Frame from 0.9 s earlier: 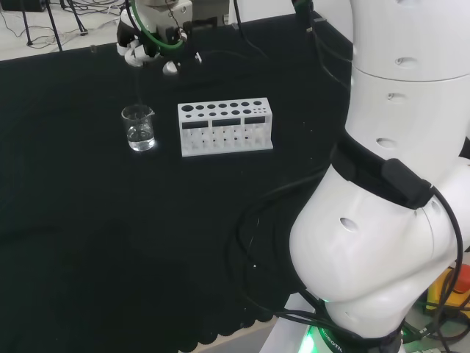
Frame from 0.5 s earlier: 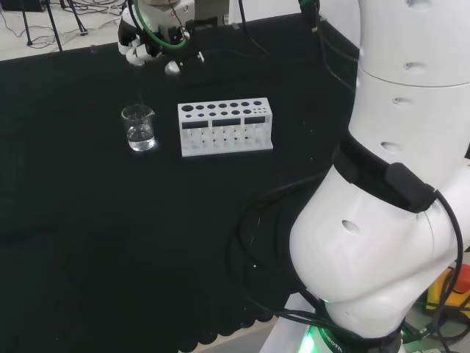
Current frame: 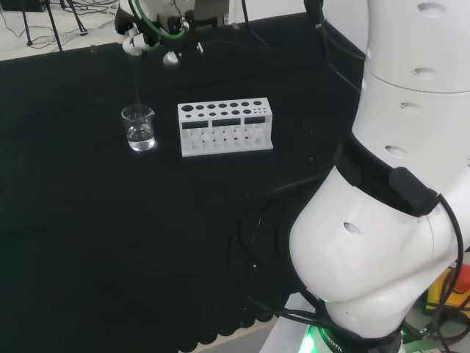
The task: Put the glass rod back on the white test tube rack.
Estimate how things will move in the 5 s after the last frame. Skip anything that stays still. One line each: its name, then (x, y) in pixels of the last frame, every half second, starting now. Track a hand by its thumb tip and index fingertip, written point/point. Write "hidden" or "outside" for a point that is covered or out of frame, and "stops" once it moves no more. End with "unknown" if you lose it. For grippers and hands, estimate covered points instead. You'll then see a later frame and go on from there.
clear glass rod: (136, 85) (148, 72) (160, 59) (169, 52) (178, 56) (184, 61) (185, 68) (185, 75) (186, 83) (186, 94) (187, 100)
white and black robot hand: (134, 51)/(127, 46) (146, 37)/(139, 32) (158, 24)/(151, 19) (167, 18)/(161, 12) (177, 21)/(170, 16) (183, 26)/(176, 21) (184, 33)/(177, 28) (184, 41)/(177, 35) (185, 50)/(178, 44) (185, 63)/(178, 56) (185, 69)/(178, 62)

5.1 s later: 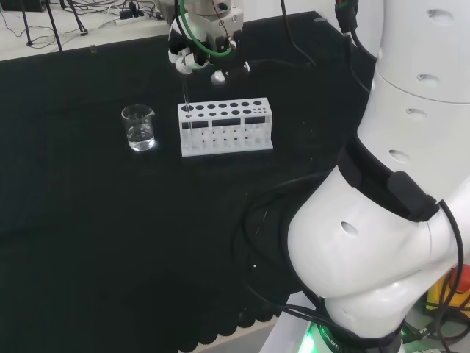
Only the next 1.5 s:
white and black robot hand: (185, 70)/(178, 63) (189, 71)/(181, 63) (189, 72)/(182, 63) (194, 74)/(182, 60)

